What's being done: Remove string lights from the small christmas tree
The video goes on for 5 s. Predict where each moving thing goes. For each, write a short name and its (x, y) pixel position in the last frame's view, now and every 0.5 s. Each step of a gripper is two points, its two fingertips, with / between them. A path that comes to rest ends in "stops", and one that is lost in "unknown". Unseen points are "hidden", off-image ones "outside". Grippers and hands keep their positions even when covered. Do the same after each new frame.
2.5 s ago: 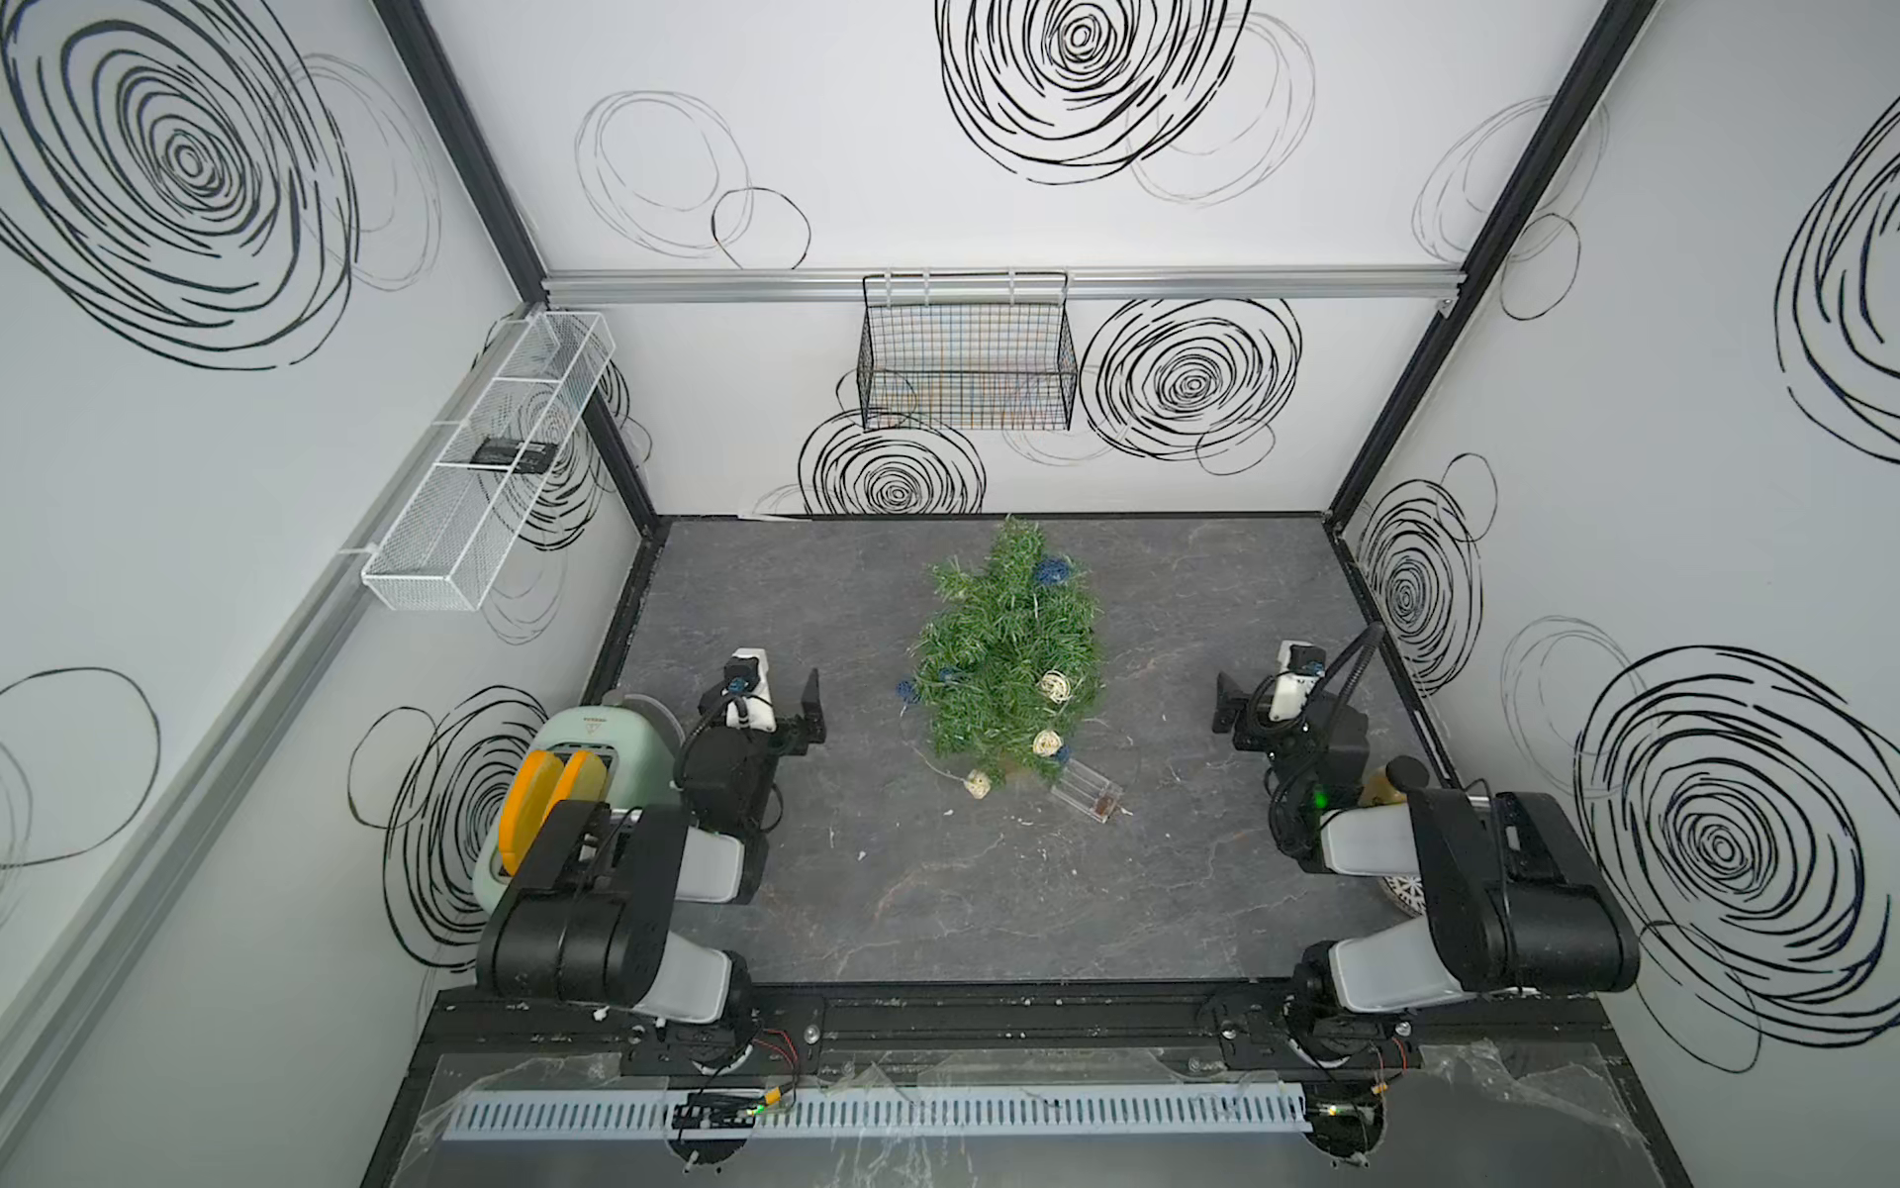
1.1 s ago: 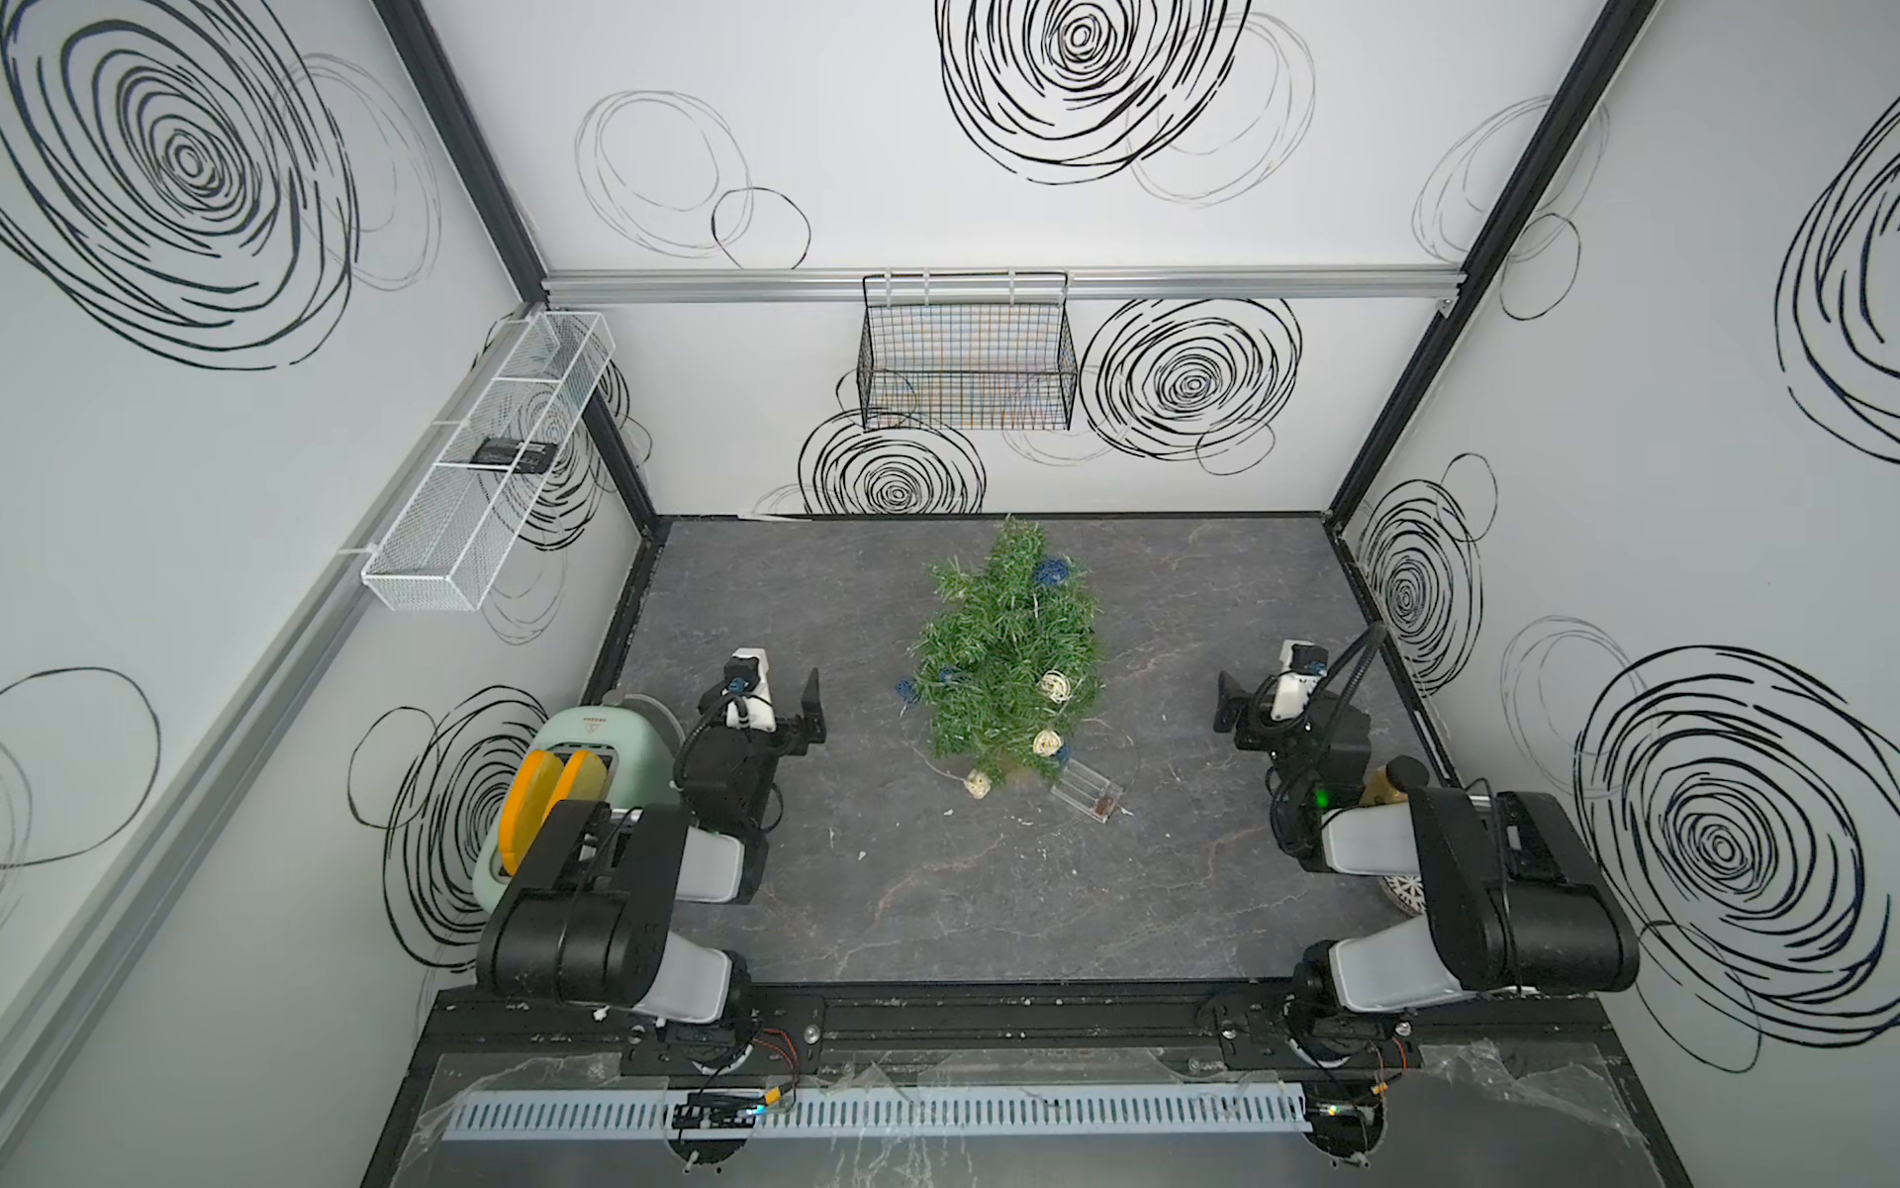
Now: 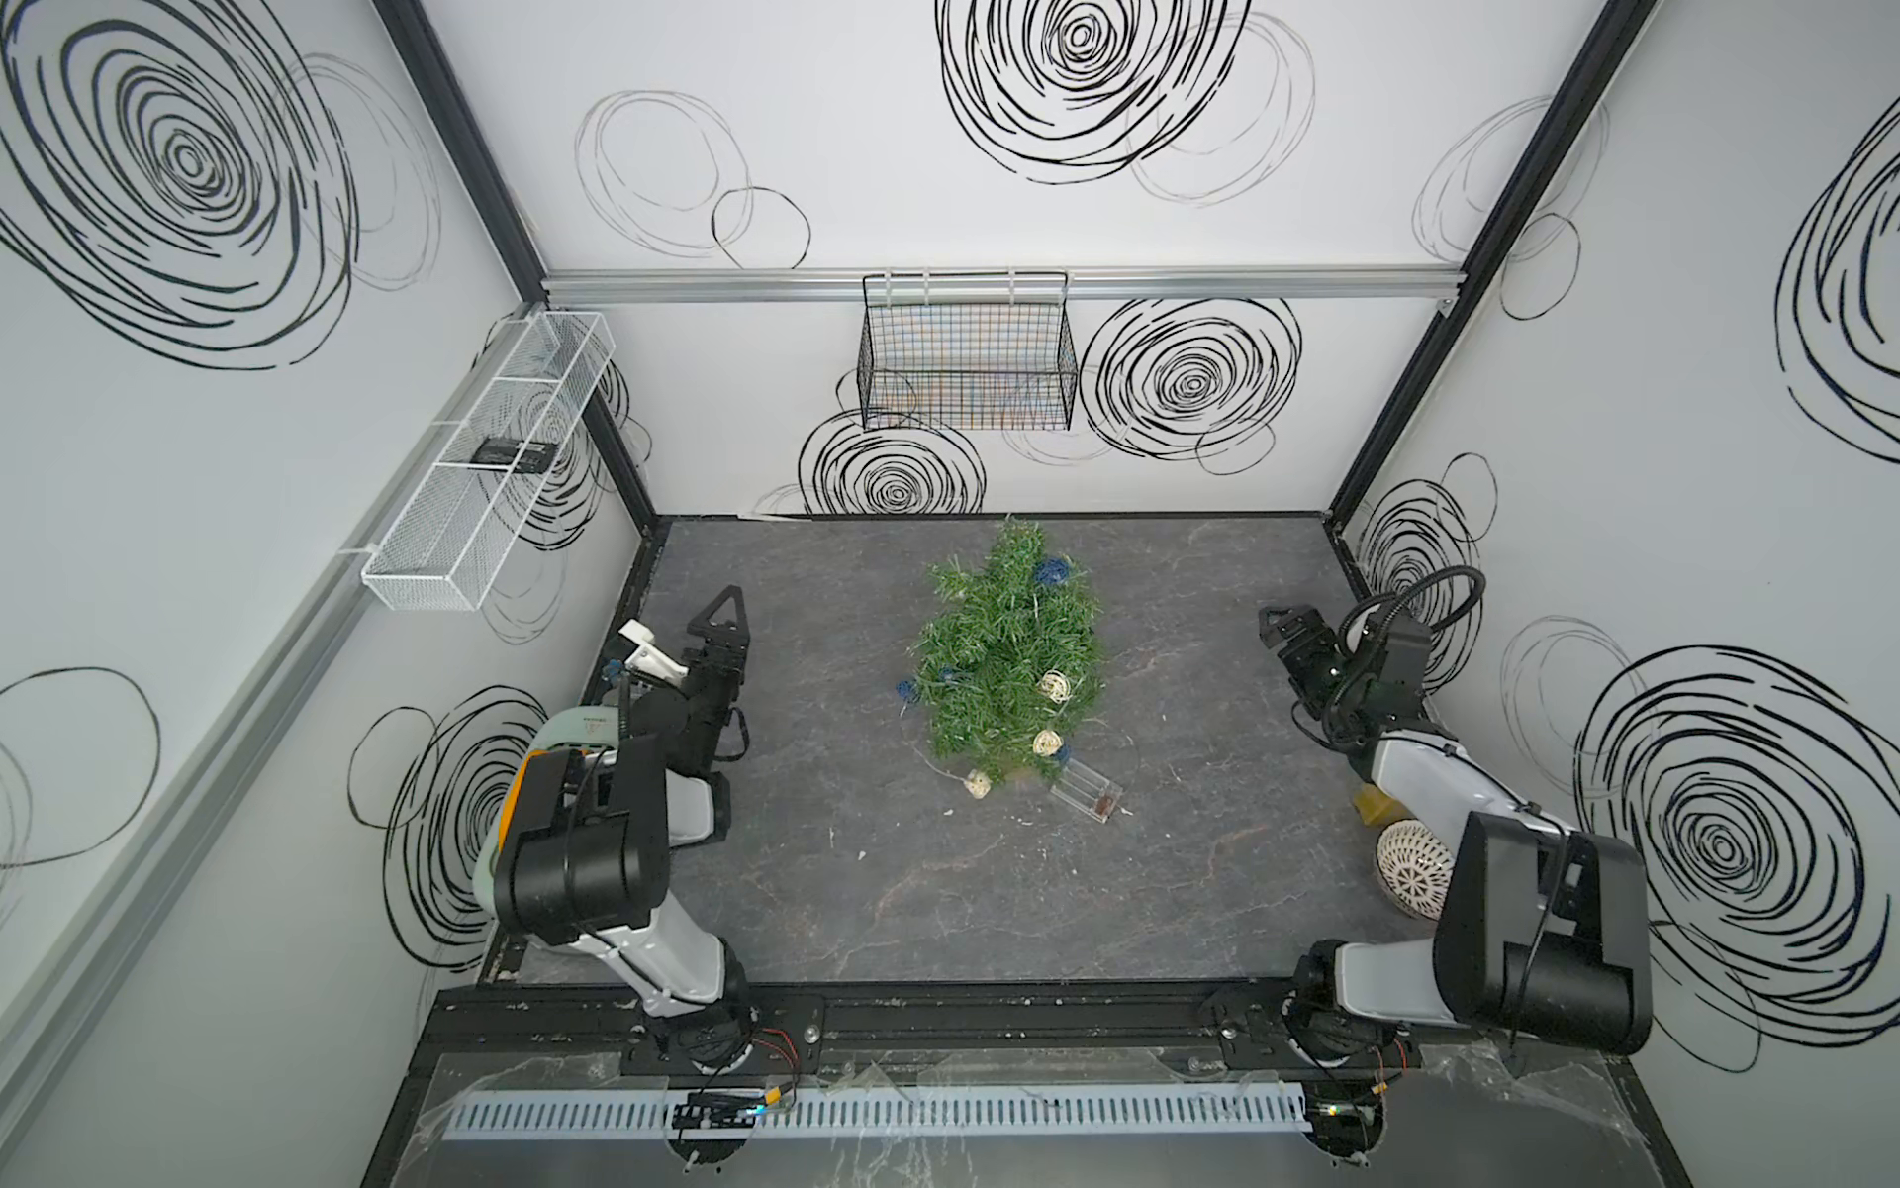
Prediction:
robot's left gripper: (736, 623)/(739, 589) (770, 572)/(794, 551) (763, 559)/(829, 563) (799, 560)/(852, 579) (844, 629)/(888, 631) (821, 636)/(863, 621) (815, 639)/(860, 619) (821, 640)/(866, 622) (828, 638)/(872, 622) (838, 631)/(881, 617) (863, 614)/(904, 608)
robot's right gripper: (1261, 611)/(1292, 663) (1201, 590)/(1244, 622) (1178, 596)/(1224, 604) (1141, 646)/(1169, 641) (1077, 711)/(1091, 728) (1072, 690)/(1075, 714) (1065, 683)/(1066, 707) (1063, 685)/(1064, 704) (1062, 691)/(1062, 694) (1080, 684)/(1080, 685) (1105, 646)/(1105, 647)

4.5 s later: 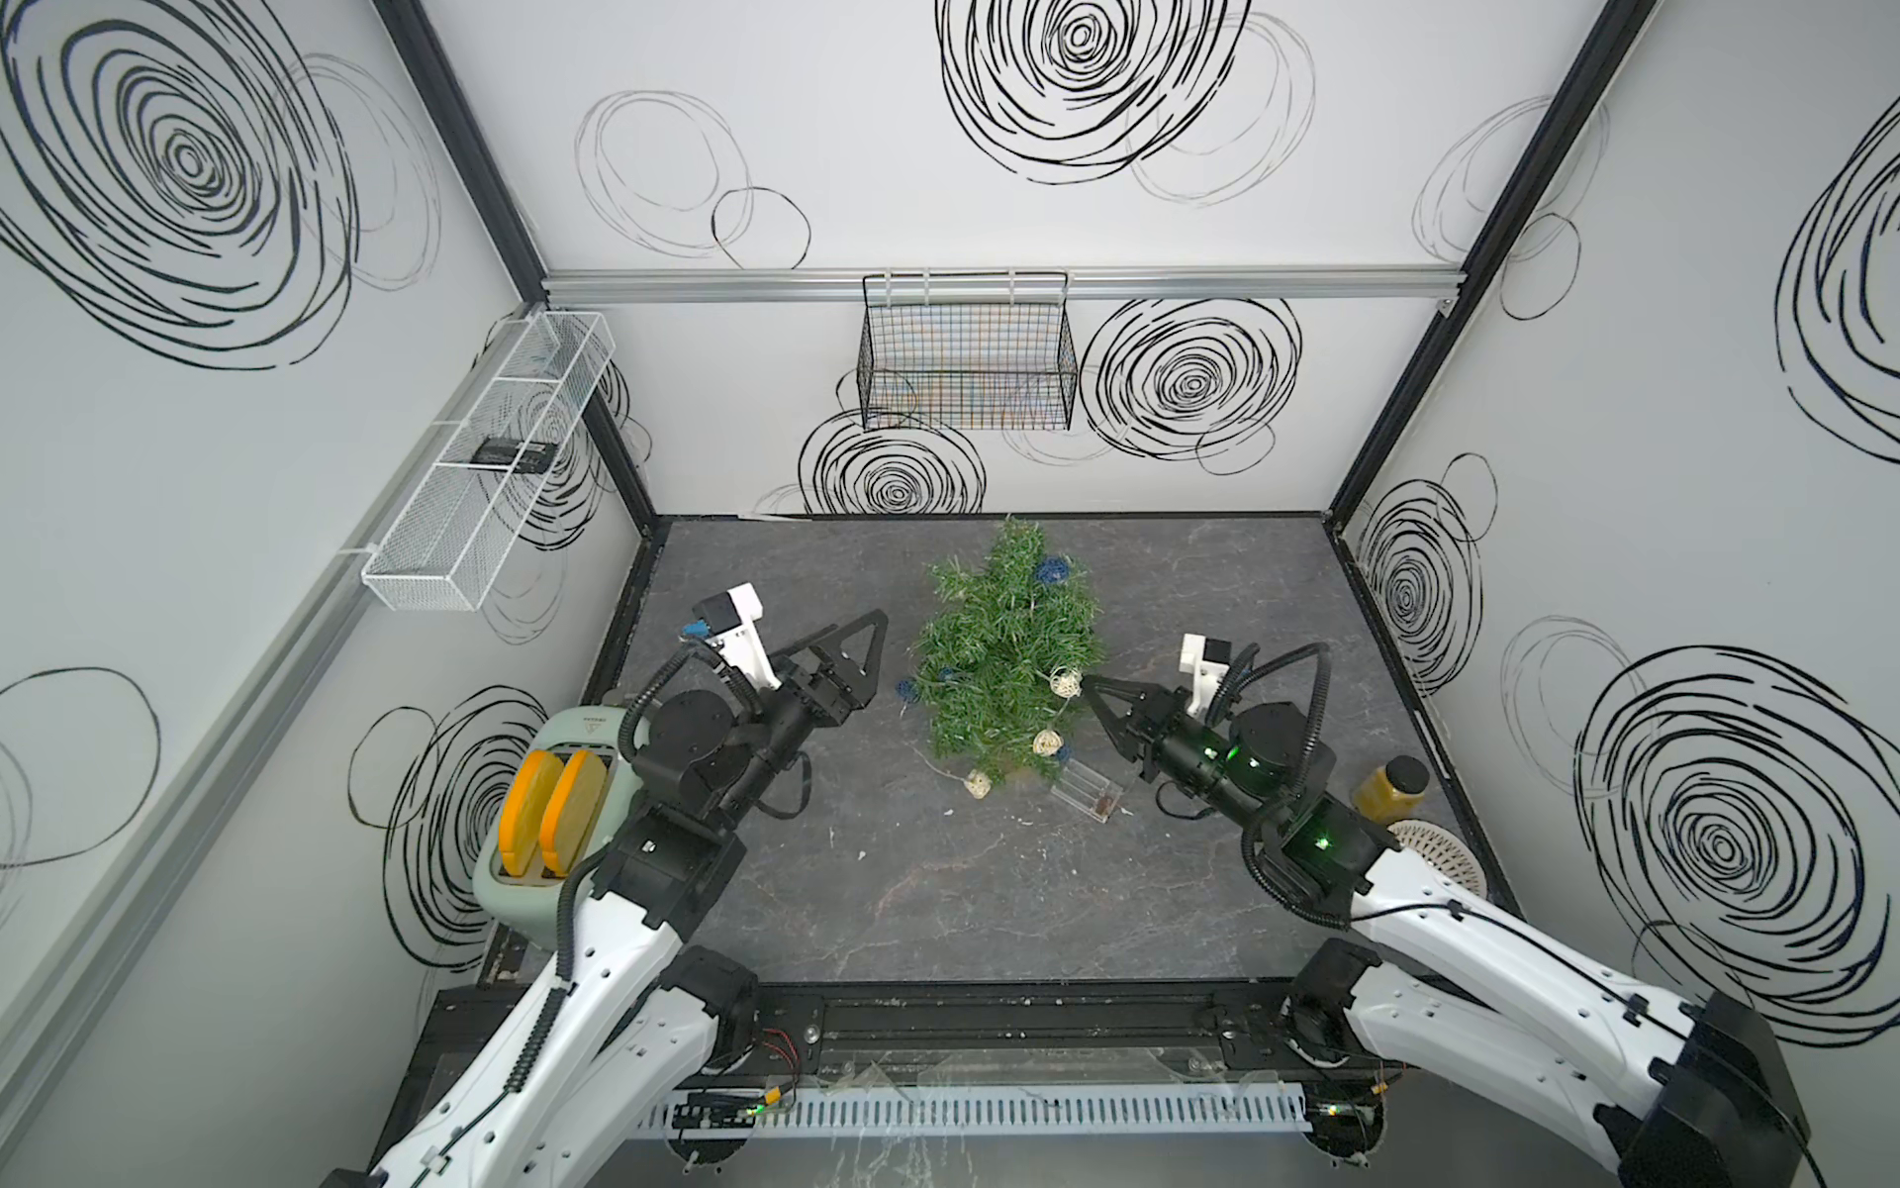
rattan ball string lights: (1030, 722) (1031, 720) (1028, 721) (1027, 722) (1027, 722) (1027, 722) (1027, 721) (1031, 714) (1038, 695) (1034, 673) (1024, 661)
robot's left gripper: (840, 629)/(883, 615) (864, 613)/(905, 607) (870, 604)/(912, 602) (864, 606)/(905, 603) (867, 610)/(908, 608) (869, 613)/(910, 610) (871, 615)/(910, 611) (880, 608)/(918, 606) (875, 561)/(912, 559) (878, 512)/(912, 508) (943, 479)/(978, 489)
robot's right gripper: (1083, 683)/(1083, 684) (1103, 644)/(1103, 645) (1093, 673)/(1105, 677) (1066, 709)/(1082, 719) (1056, 694)/(1069, 704) (1053, 695)/(1061, 701) (1062, 696)/(1063, 697) (1077, 662)/(1078, 662) (1140, 577)/(1141, 577) (1118, 466)/(1119, 467) (1057, 429)/(1057, 429)

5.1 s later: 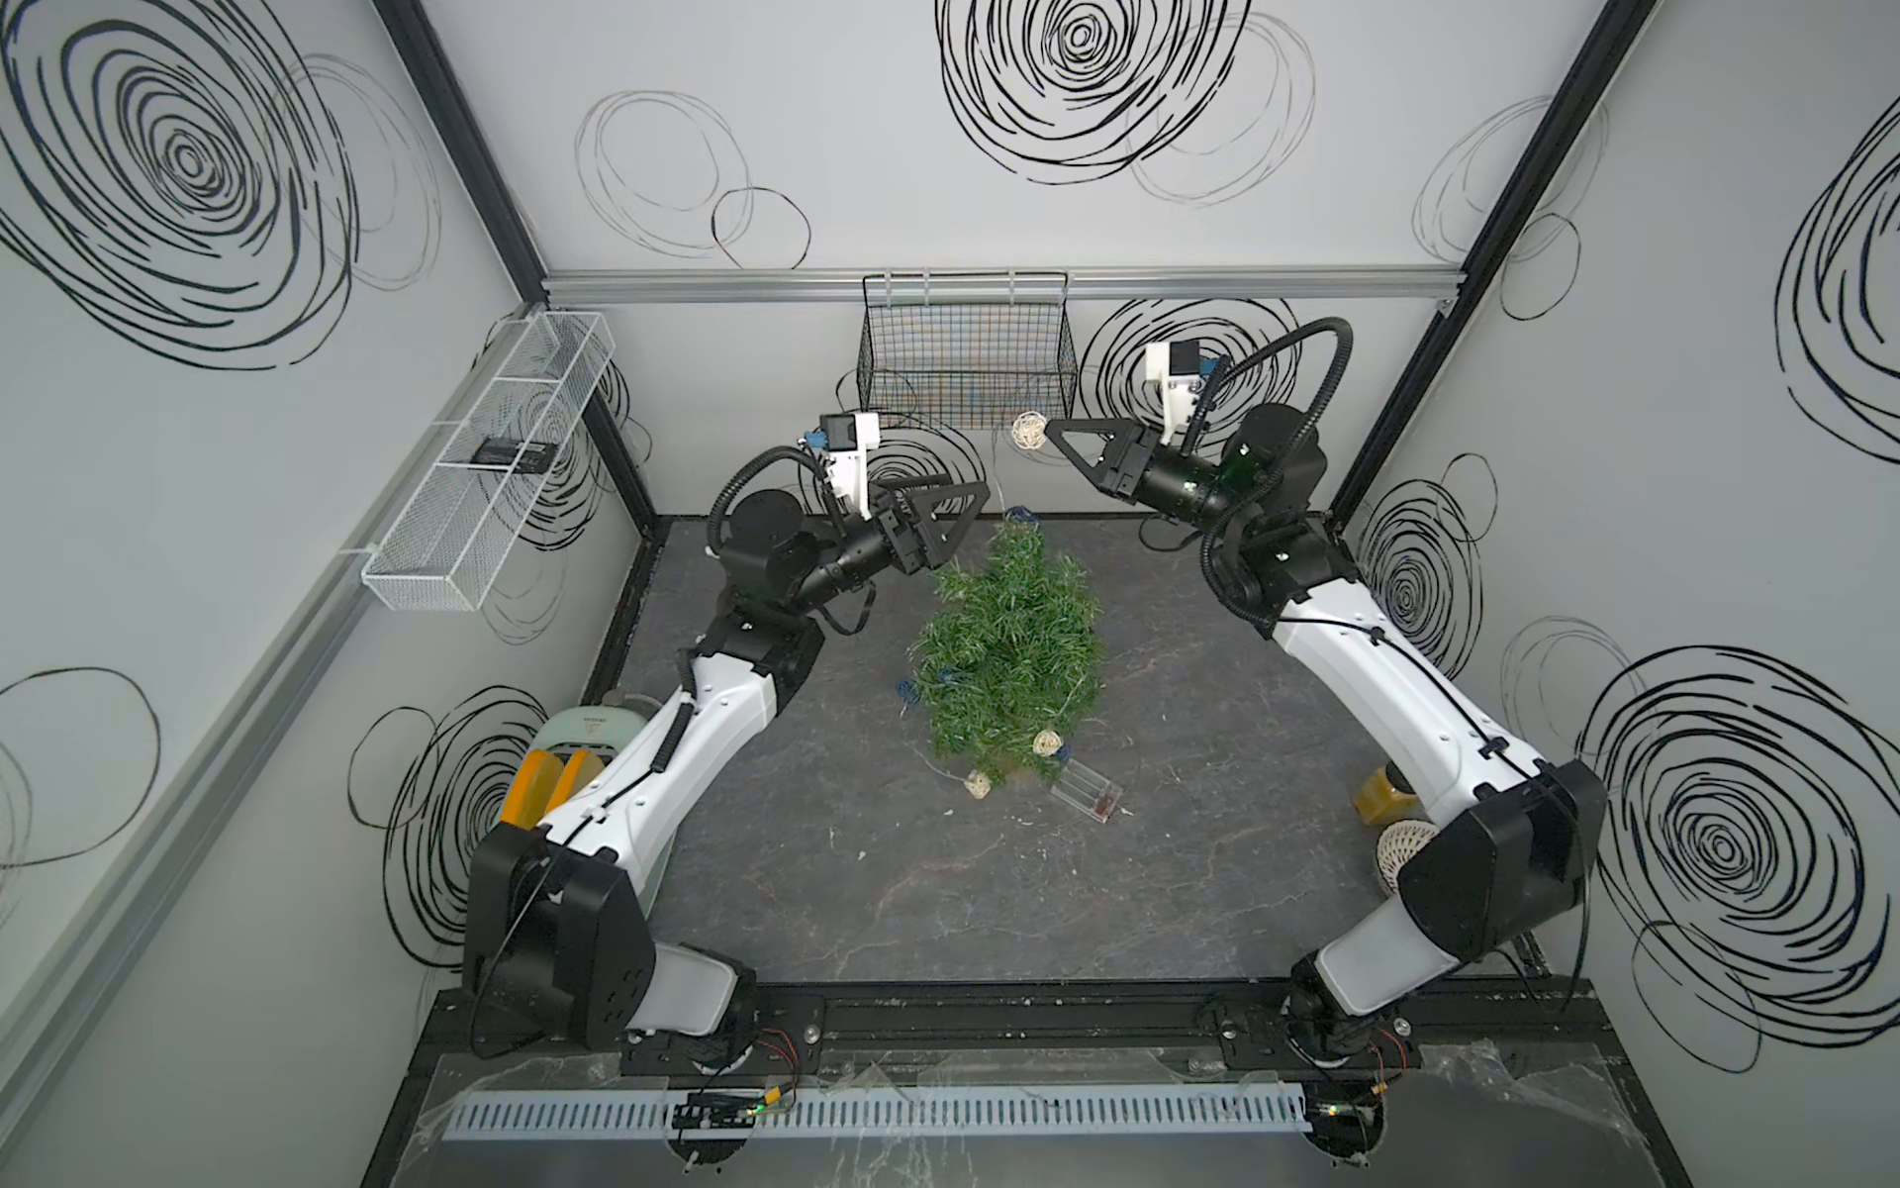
rattan ball string lights: (1021, 659) (1015, 656) (1011, 656) (1008, 656) (997, 656) (969, 657) (947, 662) (957, 681) (982, 682) (1009, 698) (1042, 716)
robot's left gripper: (951, 480)/(987, 490) (959, 476)/(990, 480) (935, 466)/(972, 468) (944, 443)/(959, 444) (919, 433)/(921, 433) (836, 462)/(838, 462) (767, 485)/(769, 485) (826, 507)/(828, 507) (914, 443)/(916, 444) (994, 546)/(996, 548) (1053, 587)/(1055, 590)
robot's right gripper: (1049, 426)/(1049, 427) (1024, 428)/(1025, 428) (1010, 435)/(1010, 435) (1007, 443)/(1008, 444) (1041, 443)/(1050, 449) (1129, 461)/(1140, 463) (1146, 504)/(1157, 502) (1112, 614)/(1125, 579) (1091, 667)/(1108, 626) (1054, 745)/(1073, 689) (1002, 840)/(1022, 762)

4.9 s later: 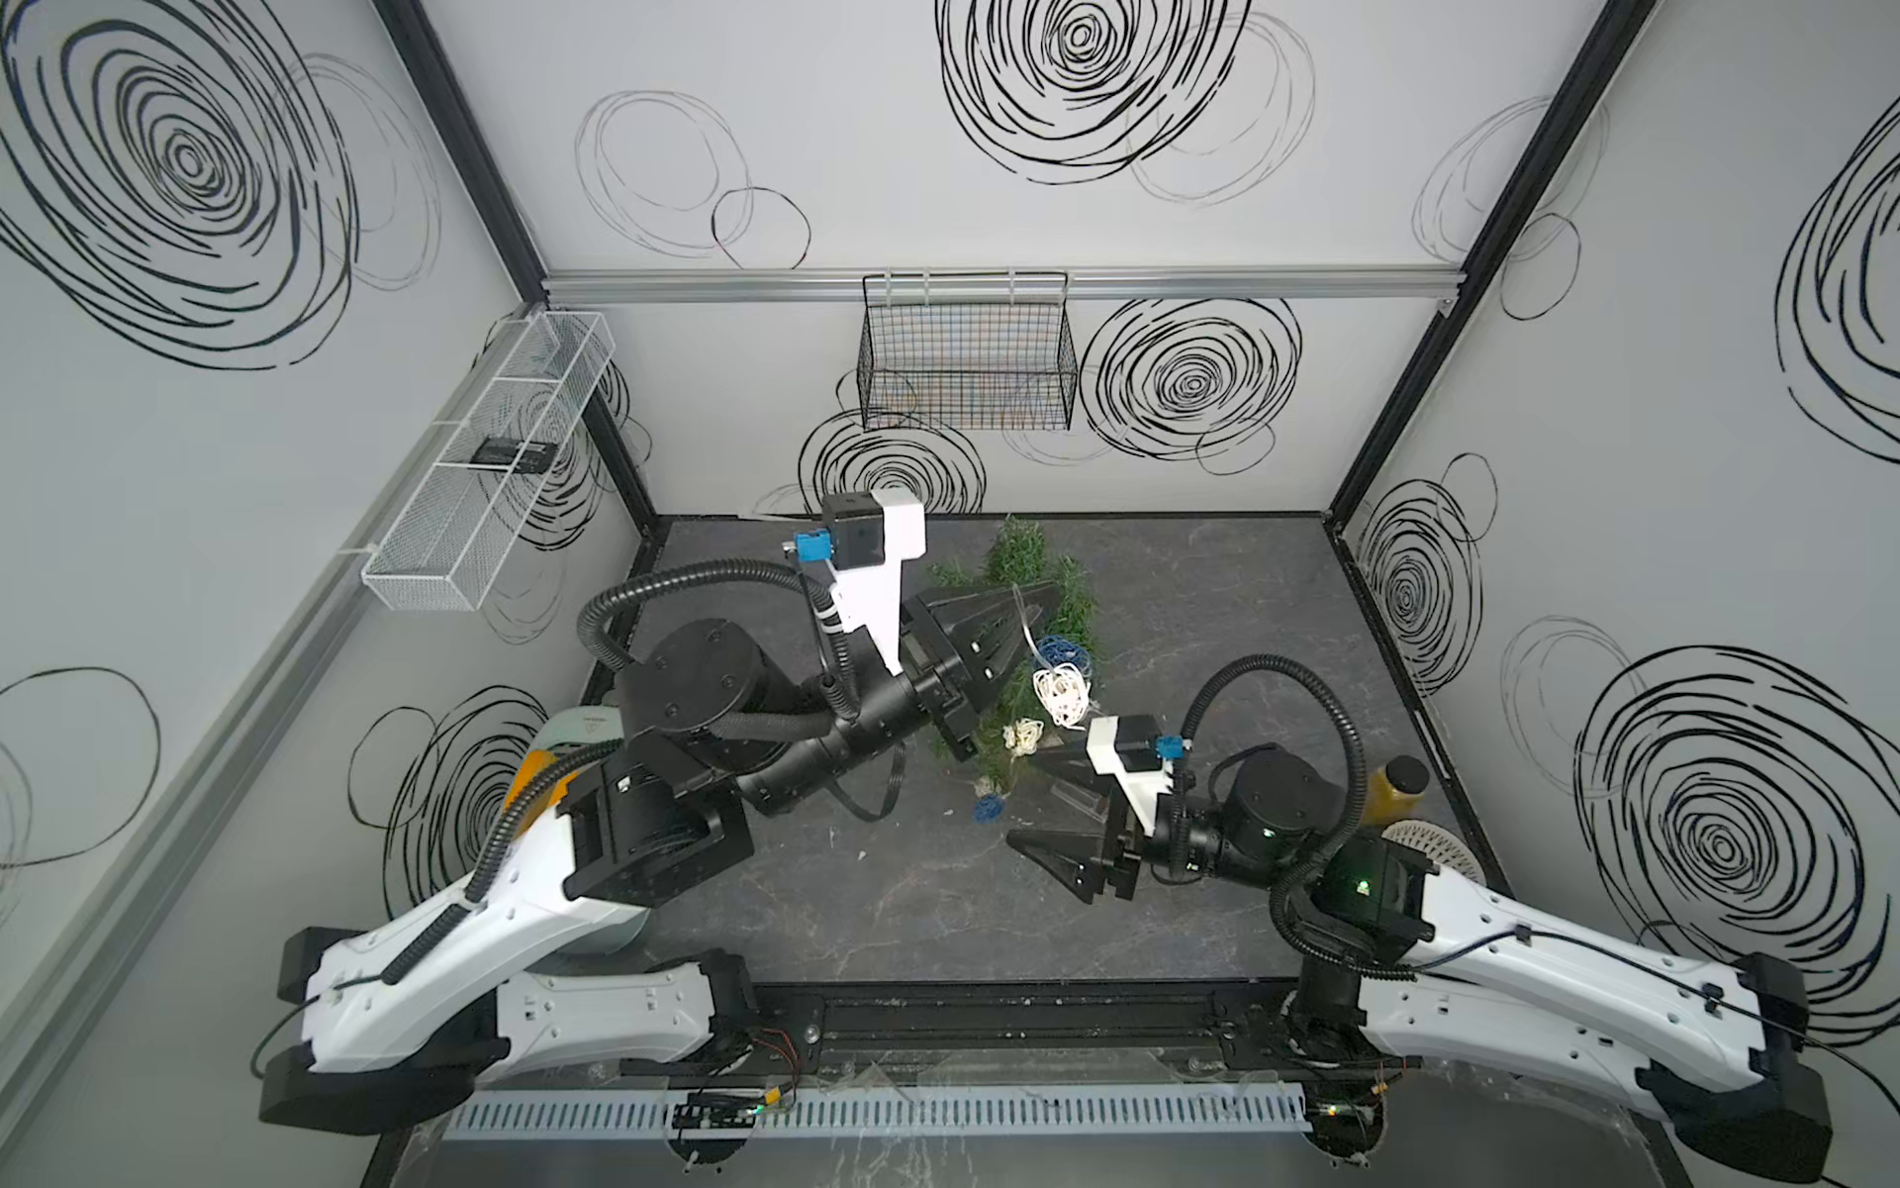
rattan ball string lights: (1042, 716) (1048, 720) (1075, 726) (1125, 719) (1140, 707) (1149, 677) (1156, 667) (1148, 643) (1110, 610) (1077, 583) (1083, 553)
robot's left gripper: (1054, 588)/(1056, 590) (1063, 587)/(1065, 589) (1112, 611)/(1114, 613) (1201, 672)/(1204, 674) (1205, 678)/(1210, 682) (1185, 637)/(1255, 685) (1136, 616)/(1212, 667) (935, 489)/(1001, 510) (868, 432)/(921, 436) (921, 439)/(965, 449) (968, 455)/(1007, 470)
robot's right gripper: (1007, 838)/(1027, 761) (998, 807)/(1005, 788) (1085, 742)/(1087, 739) (1163, 690)/(1165, 689) (1210, 627)/(1212, 625) (1257, 568)/(1259, 568) (1303, 526)/(1306, 526) (1271, 460)/(1273, 460) (1199, 380)/(1200, 380) (1122, 323)/(1123, 323) (1141, 269)/(1142, 269)

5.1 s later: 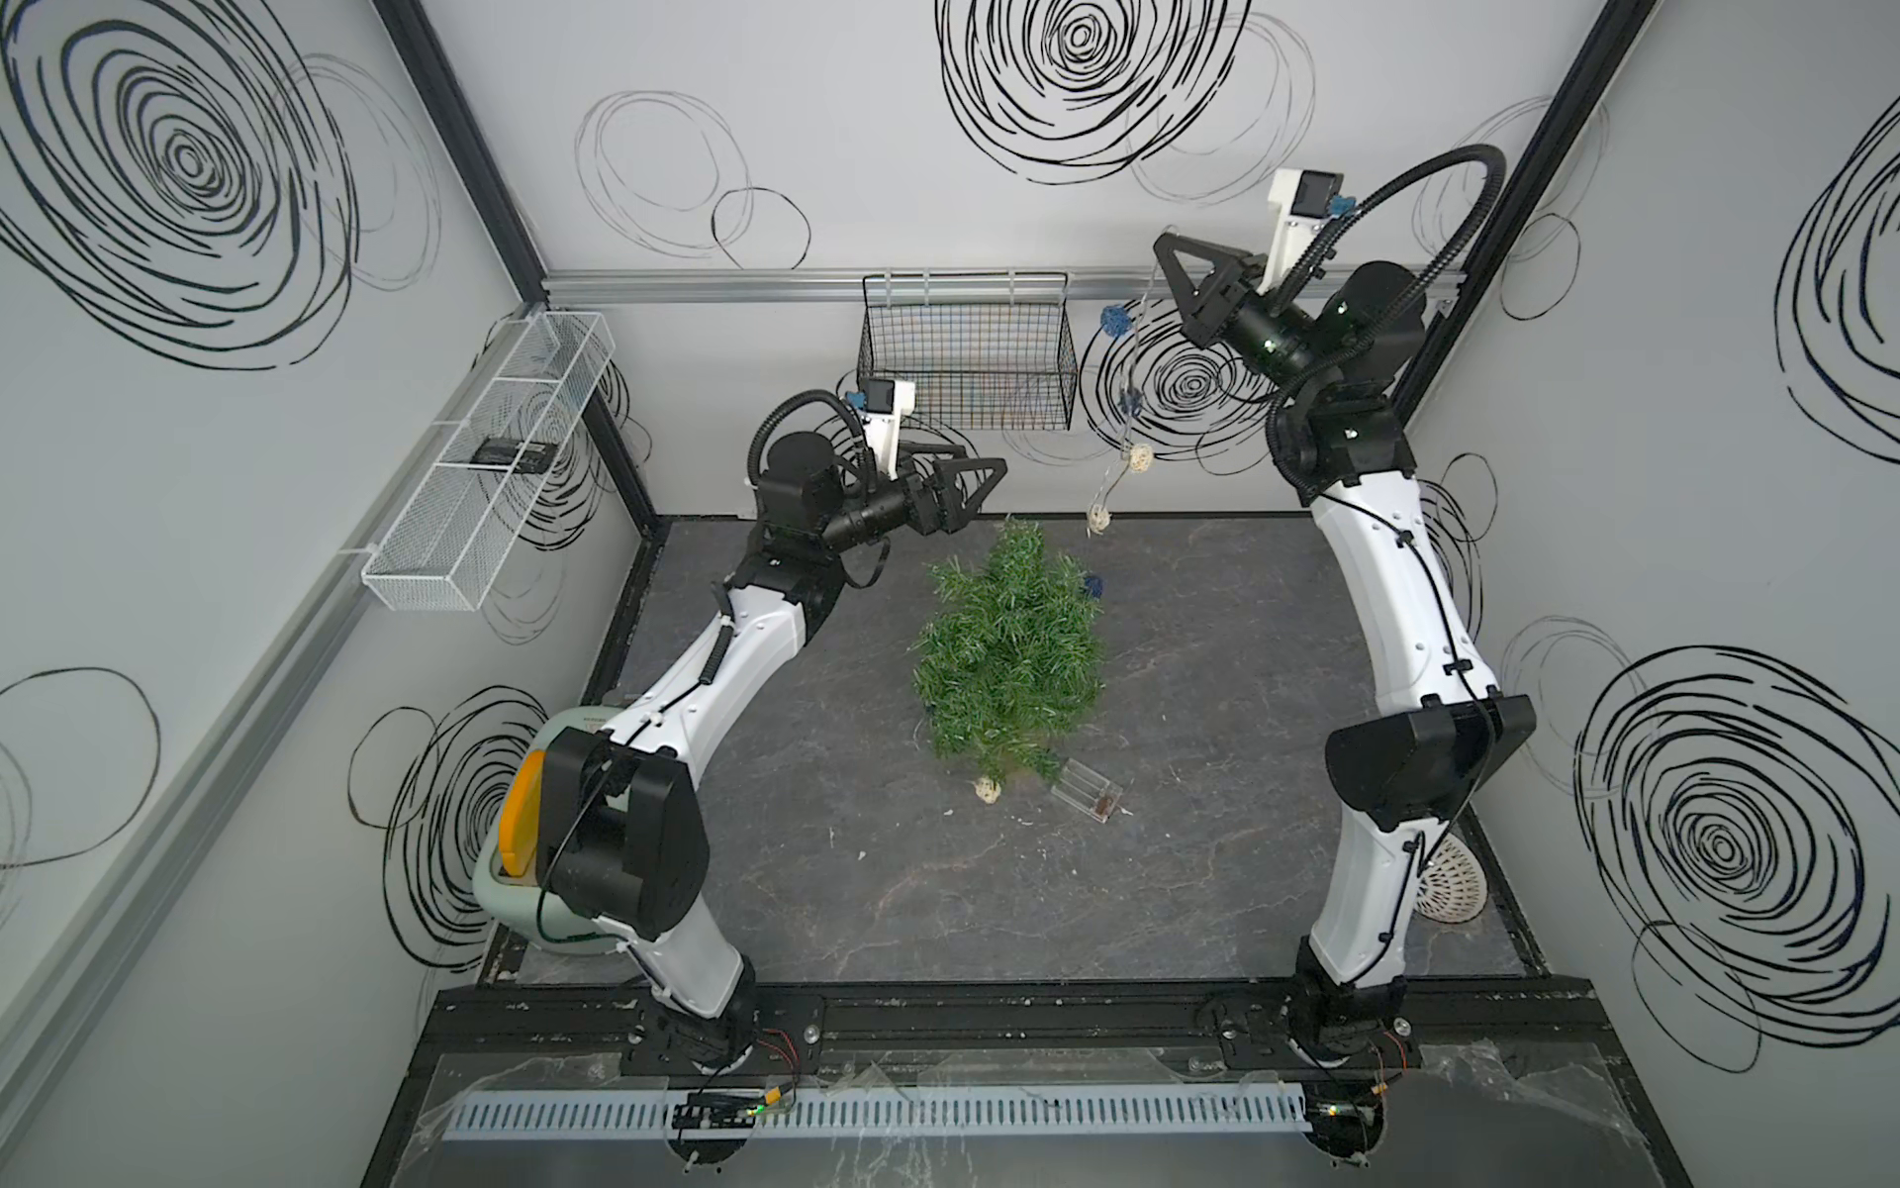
rattan ball string lights: (1087, 546) (1078, 540) (1057, 552) (1041, 561) (1029, 570) (1015, 576) (1001, 578) (992, 579) (976, 578) (950, 576) (905, 585)
robot's left gripper: (967, 451)/(1006, 467) (974, 457)/(1010, 474) (1011, 465)/(1050, 489) (1005, 469)/(1049, 493) (980, 456)/(1031, 475) (967, 439)/(1007, 450) (953, 425)/(977, 430) (938, 416)/(945, 417) (898, 406)/(904, 406) (851, 364)/(857, 363) (762, 390)/(768, 388)
robot's right gripper: (1161, 240)/(1162, 239) (1143, 236)/(1144, 235) (1094, 265)/(1095, 265) (1046, 280)/(1047, 279) (1014, 296)/(1014, 295) (994, 308)/(994, 307) (988, 318)/(989, 317) (985, 335)/(986, 334) (1021, 356)/(1035, 353) (1078, 404)/(1095, 405) (1101, 436)/(1119, 434)

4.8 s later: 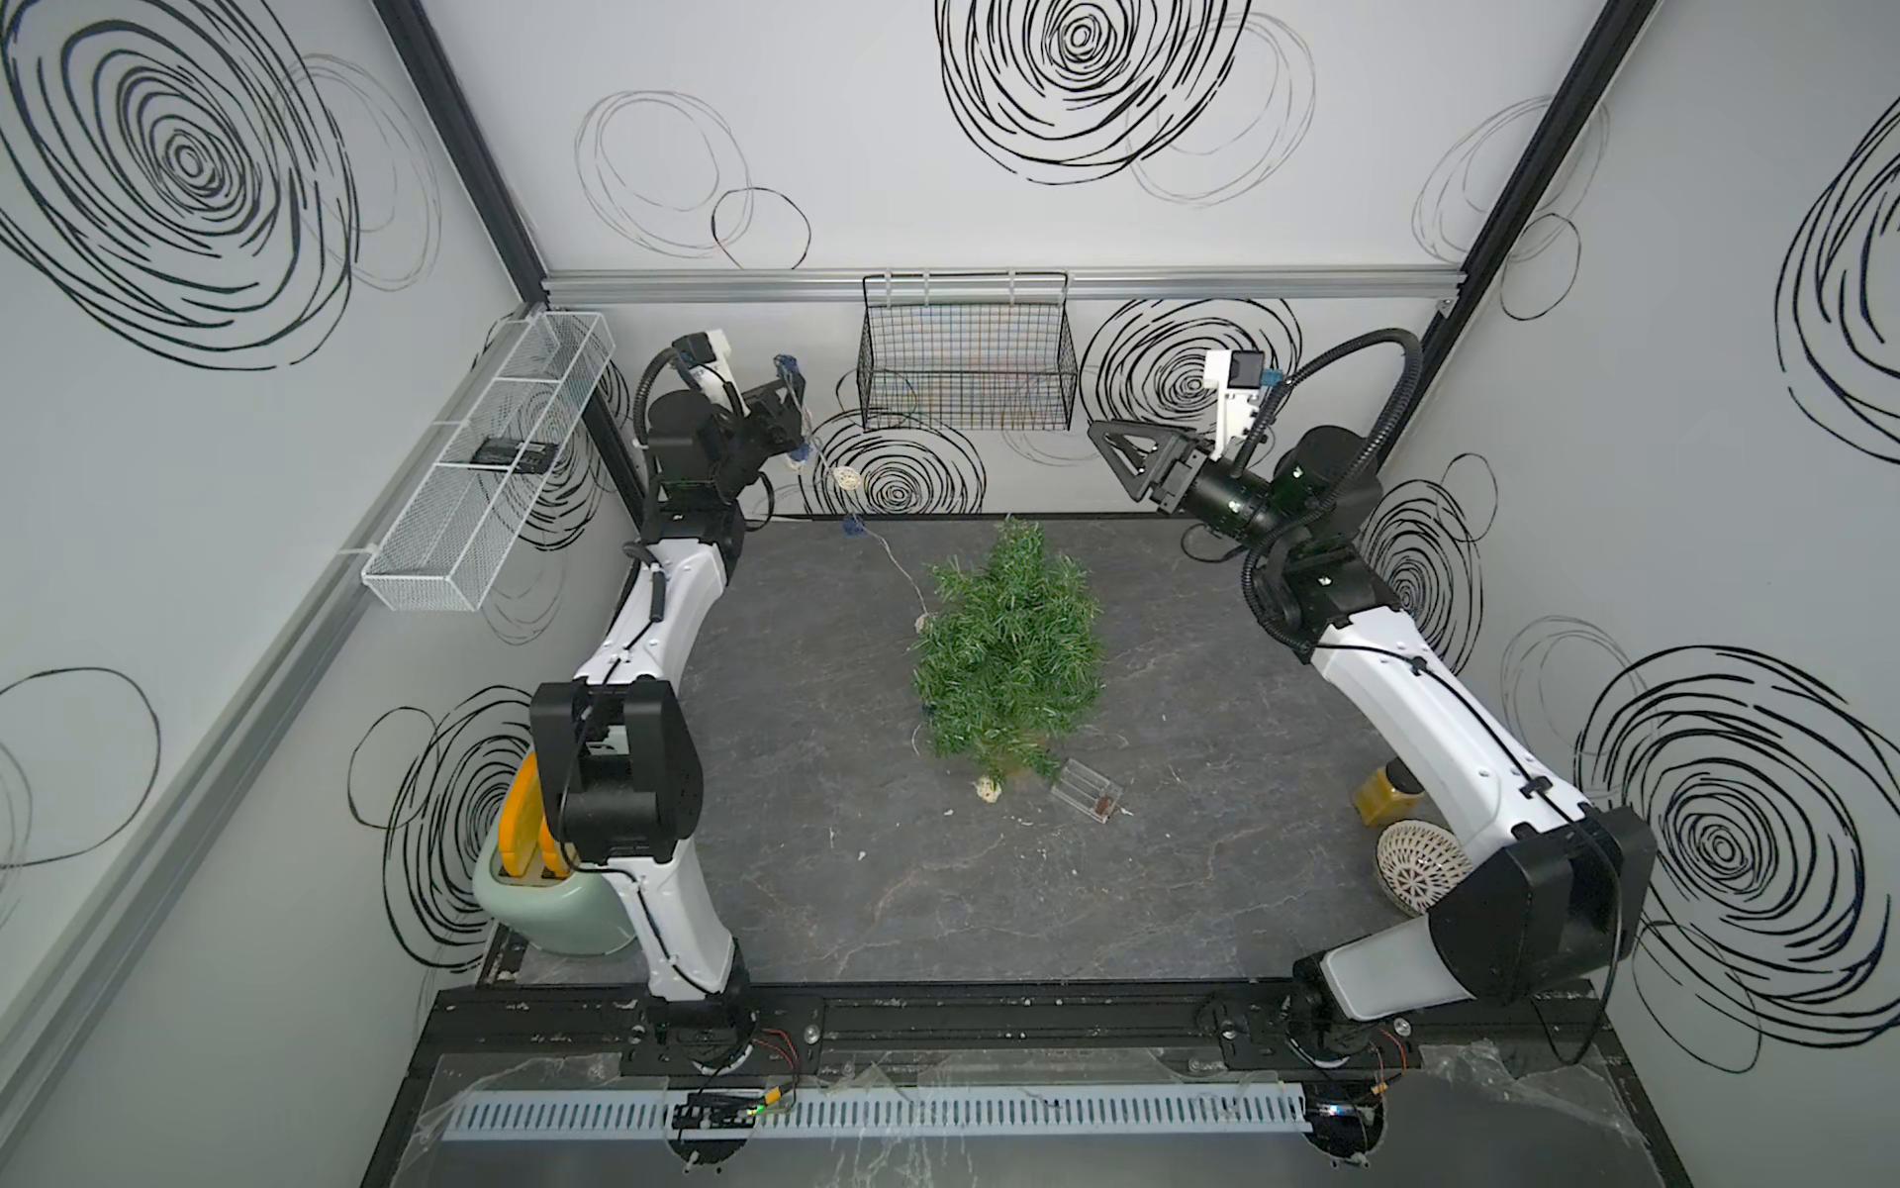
rattan ball string lights: (920, 585) (882, 585) (870, 573) (861, 613) (877, 639) (900, 704) (940, 734) (958, 735) (967, 720) (994, 716) (992, 725)
robot's left gripper: (795, 379)/(801, 377) (718, 378)/(724, 375) (711, 350)/(717, 348) (740, 402)/(746, 400) (783, 421)/(790, 423) (902, 569)/(906, 575) (957, 629)/(960, 636) (976, 634)/(978, 642) (987, 608)/(989, 616) (1019, 609)/(1020, 619) (1016, 612)/(1017, 622)
robot's right gripper: (1094, 425)/(1112, 424) (1111, 447)/(1130, 444) (1126, 465)/(1143, 459) (1137, 478)/(1153, 468) (1116, 556)/(1130, 529) (1067, 753)/(1072, 692) (979, 892)/(991, 821) (937, 903)/(946, 830) (948, 902)/(962, 835) (945, 881)/(960, 823) (968, 837)/(969, 834)

